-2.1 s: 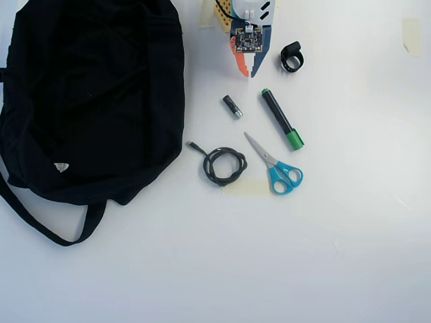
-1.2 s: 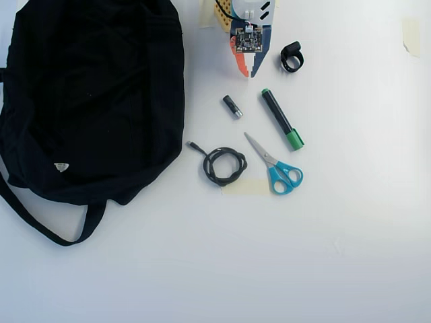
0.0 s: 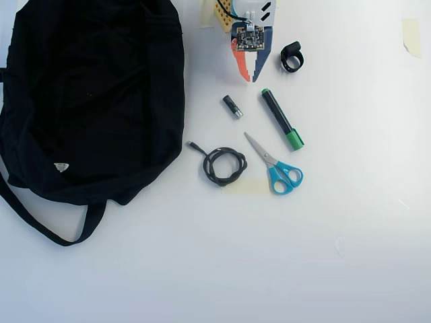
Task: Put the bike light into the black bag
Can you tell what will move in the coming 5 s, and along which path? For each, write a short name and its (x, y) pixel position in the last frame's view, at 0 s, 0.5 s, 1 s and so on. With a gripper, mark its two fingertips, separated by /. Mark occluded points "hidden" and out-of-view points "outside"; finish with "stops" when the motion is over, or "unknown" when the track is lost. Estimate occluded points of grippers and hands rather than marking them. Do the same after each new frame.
orange and blue gripper: (249, 81)/(254, 81) (252, 121)/(258, 121) (255, 160)/(262, 161) (258, 200)/(265, 201) (285, 133)/(292, 133) (295, 94)/(301, 93) (302, 63)/(308, 61) (304, 46)/(311, 44) (294, 46)/(307, 43) (275, 55)/(303, 49) (268, 62)/(303, 56)

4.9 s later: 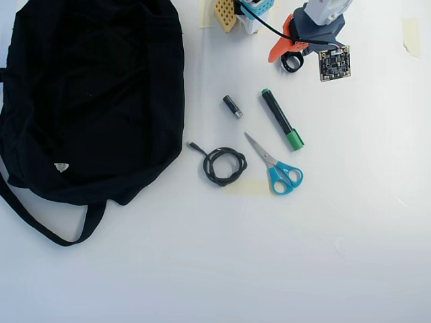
black bike light with strap: (292, 57) (292, 57) (292, 57) (292, 57) (292, 57) (292, 57) (292, 57) (296, 57) (310, 64) (301, 79) (253, 87)
orange and blue gripper: (270, 62)/(304, 55) (259, 64)/(299, 59) (261, 65)/(300, 60) (261, 65)/(299, 60) (259, 66)/(299, 62) (261, 67)/(298, 63) (274, 67)/(298, 64) (284, 66)/(298, 64) (300, 74)/(312, 71) (289, 91)/(301, 89) (238, 100)/(250, 97)

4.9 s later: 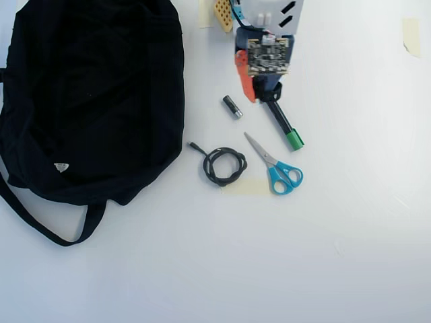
black bike light with strap: (267, 89) (193, 80) (140, 57) (109, 72) (103, 75) stops
orange and blue gripper: (253, 102)/(265, 100) (178, 90)/(189, 87) (123, 58)/(132, 57) (77, 43)/(85, 60) (153, 67)/(160, 77) (231, 74)/(238, 76) (253, 63)/(259, 64) (250, 84)/(255, 85) (247, 80)/(252, 80) (246, 78)/(251, 79) (245, 77)/(251, 77)

